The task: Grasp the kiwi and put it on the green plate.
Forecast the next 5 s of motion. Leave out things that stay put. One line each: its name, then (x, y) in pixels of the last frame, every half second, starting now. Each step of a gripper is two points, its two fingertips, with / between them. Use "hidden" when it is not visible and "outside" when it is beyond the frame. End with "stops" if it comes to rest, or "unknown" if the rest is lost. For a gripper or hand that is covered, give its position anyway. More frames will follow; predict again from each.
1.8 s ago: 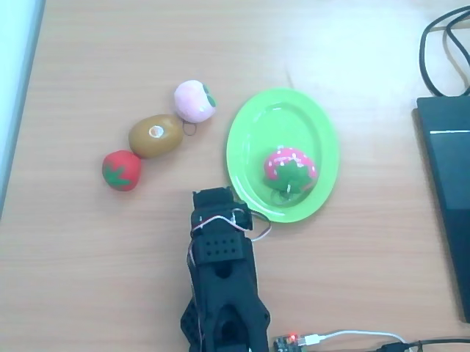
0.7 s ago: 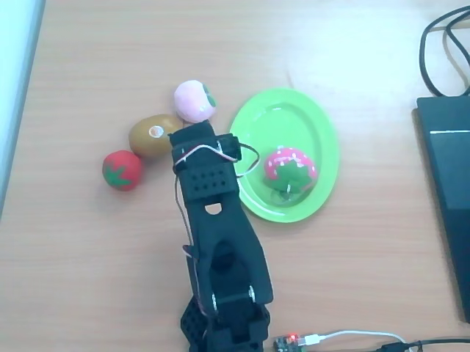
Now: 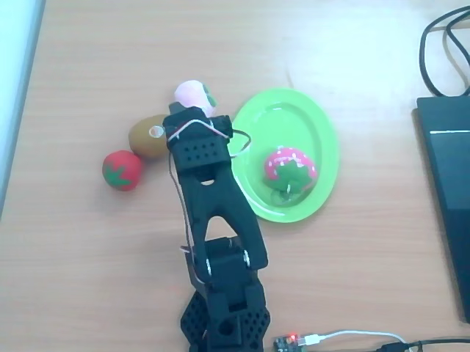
brown kiwi: (156, 136) (156, 136) (156, 136) (156, 136) (156, 136) (157, 137) (156, 132) (158, 112) (200, 84) (257, 103) (292, 117)
gripper: (198, 157)/(184, 114) (183, 153)/(168, 109) (176, 157)/(163, 115) (176, 157)/(162, 114) (175, 158)/(162, 118) (175, 158)/(165, 125) (174, 152)/(165, 123) (173, 134)/(164, 103) (211, 106)/(210, 72) (277, 113)/(288, 81) (298, 140)/(313, 113)

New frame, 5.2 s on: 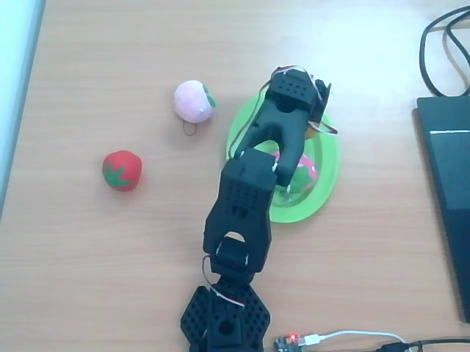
brown kiwi: (292, 119) (290, 119) (283, 118) (280, 117) (286, 112) (289, 108) stops
gripper: (295, 140)/(311, 113) (292, 143)/(308, 117) (286, 137)/(302, 108) (280, 141)/(298, 108) (282, 138)/(302, 101) (248, 108)/(256, 85) (220, 103)/(220, 103) (205, 163)/(205, 163) (211, 195)/(211, 194) (214, 225)/(214, 224) (214, 226)/(214, 224)

